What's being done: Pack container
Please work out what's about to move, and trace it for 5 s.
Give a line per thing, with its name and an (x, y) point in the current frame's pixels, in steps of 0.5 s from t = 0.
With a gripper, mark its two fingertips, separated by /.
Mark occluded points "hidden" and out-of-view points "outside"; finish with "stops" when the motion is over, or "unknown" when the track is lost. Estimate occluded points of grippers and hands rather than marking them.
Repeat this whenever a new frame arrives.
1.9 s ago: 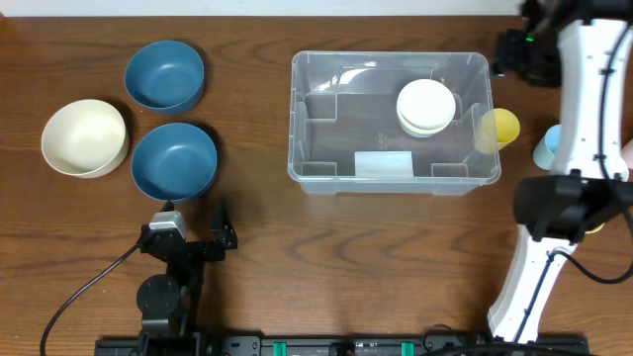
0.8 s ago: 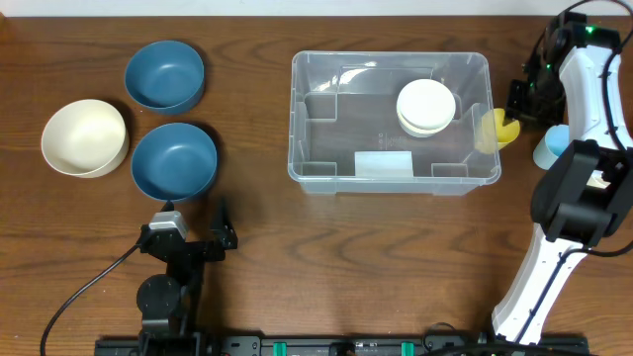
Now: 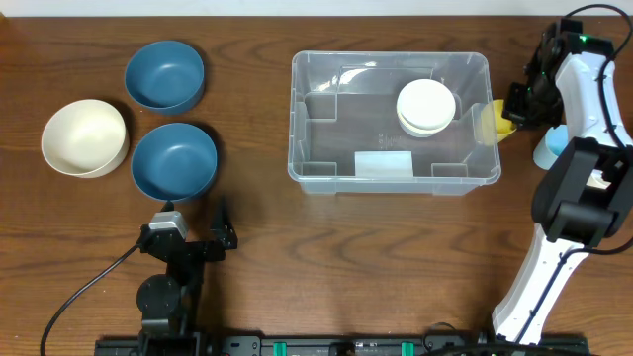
yellow cup: (494, 123) (521, 100) (516, 53) (424, 91) (417, 141) (430, 155) (430, 153) (428, 149) (428, 154) (440, 164) (444, 164)
robot's right gripper: (516, 127)/(516, 127) (543, 104)/(543, 104) (535, 52)/(535, 52) (441, 100)/(441, 100) (436, 143)/(436, 143) (448, 159)/(448, 159) (447, 156)/(447, 156) (445, 153)/(445, 153) (445, 159)/(445, 159) (458, 169)/(458, 169) (465, 171)/(465, 171)

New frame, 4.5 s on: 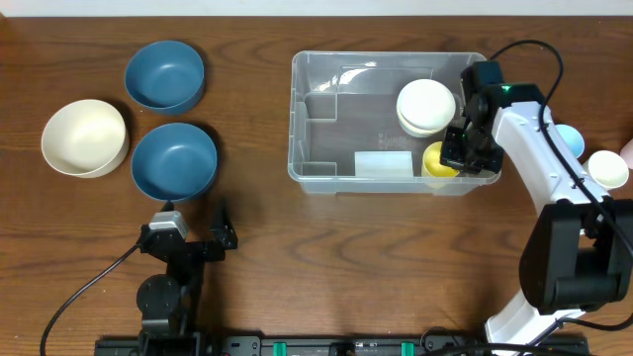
yellow cup: (440, 164) (444, 164) (449, 163) (455, 162) stops
light blue cup: (558, 146) (558, 146) (558, 146) (558, 146) (558, 146) (558, 146) (558, 146) (558, 149) (561, 152) (557, 118) (490, 112)
robot's right gripper: (458, 169)/(458, 169) (465, 171)/(465, 171) (451, 162)/(476, 170) (448, 136)/(471, 144) (477, 120)/(501, 129) (544, 130)/(566, 144) (543, 137)/(562, 148) (538, 143)/(553, 150) (538, 155)/(538, 155) (541, 102)/(541, 102) (454, 108)/(454, 108)

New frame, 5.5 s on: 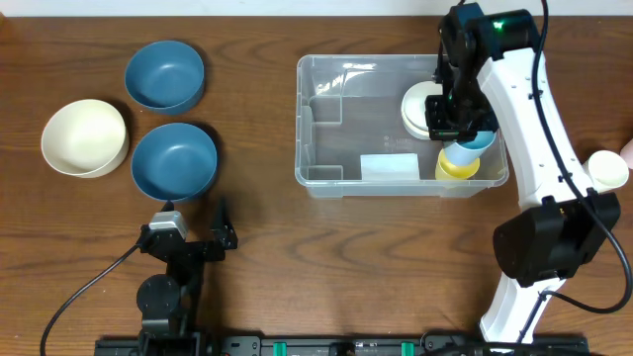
light blue cup: (470, 143) (475, 146) (470, 156) (464, 157) stops
pink cup: (631, 153) (631, 153) (631, 153) (631, 153) (631, 153) (631, 153) (631, 153) (631, 153) (631, 153) (631, 154) (627, 135)
robot's right gripper: (445, 145)/(445, 145) (451, 148)/(451, 148) (446, 158)/(446, 158) (429, 156)/(459, 155) (459, 100)/(491, 105) (592, 103)/(624, 127) outside outside outside outside outside

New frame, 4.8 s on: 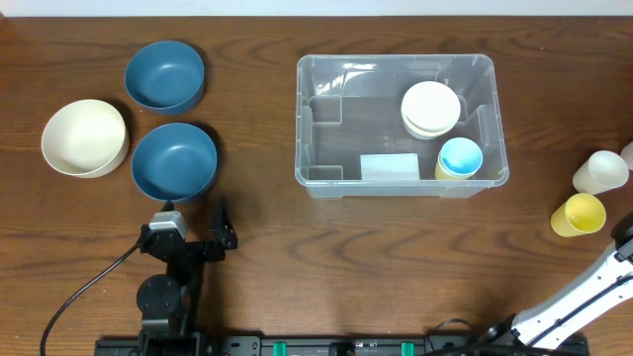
pink cup: (631, 155) (618, 104) (605, 52) (562, 60) (500, 108) (462, 140) (463, 145) (465, 147) (463, 154) stops
robot's right gripper: outside outside outside (527, 72)/(527, 72) (491, 118)/(491, 118) (483, 143)/(483, 143) (485, 146)/(485, 146) (476, 142)/(497, 147) (475, 140)/(492, 144) (520, 122)/(539, 129) (590, 126)/(609, 137)

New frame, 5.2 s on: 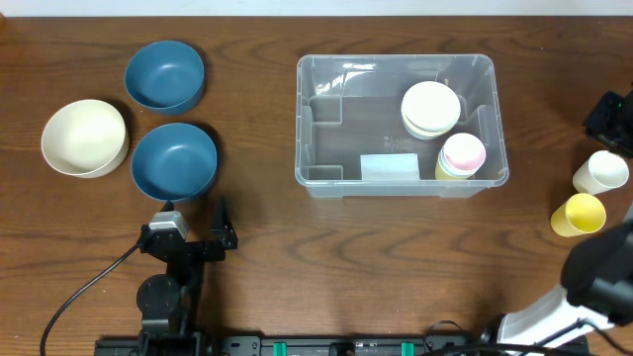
white cup: (600, 172) (600, 172) (601, 174) (604, 179) (570, 144) (536, 109) (497, 115) (477, 137) (469, 148) stops
robot's right gripper: (596, 139)/(613, 149) (592, 158)/(606, 168) (591, 162)/(598, 167) (593, 165)/(593, 165) (582, 97)/(582, 97) (527, 70)/(527, 70) (478, 107)/(478, 107) (455, 132)/(455, 132) (447, 140)/(453, 141) (441, 130)/(467, 133) (486, 126)/(516, 133)

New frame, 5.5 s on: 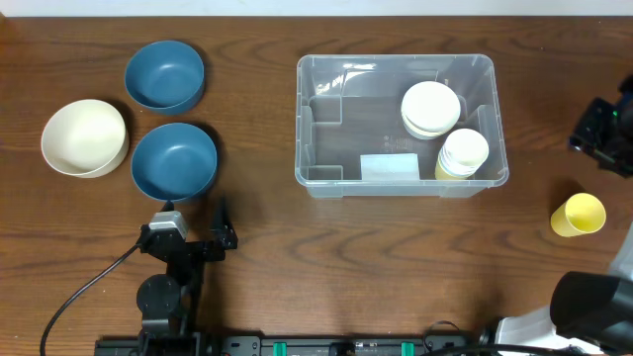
yellow cup: (579, 215) (579, 215) (578, 216) (583, 213) (589, 208) (595, 204) (558, 179) (509, 149) (484, 139) (474, 143) (467, 146)
robot's right gripper: (574, 149)/(601, 165) (566, 188)/(585, 205) (565, 202)/(579, 215) (572, 193)/(583, 204) (566, 206)/(568, 208) (572, 202)/(572, 202) (560, 117)/(560, 117) (479, 123)/(479, 123) (456, 132)/(456, 132) (452, 142)/(463, 143) (444, 144)/(469, 148)

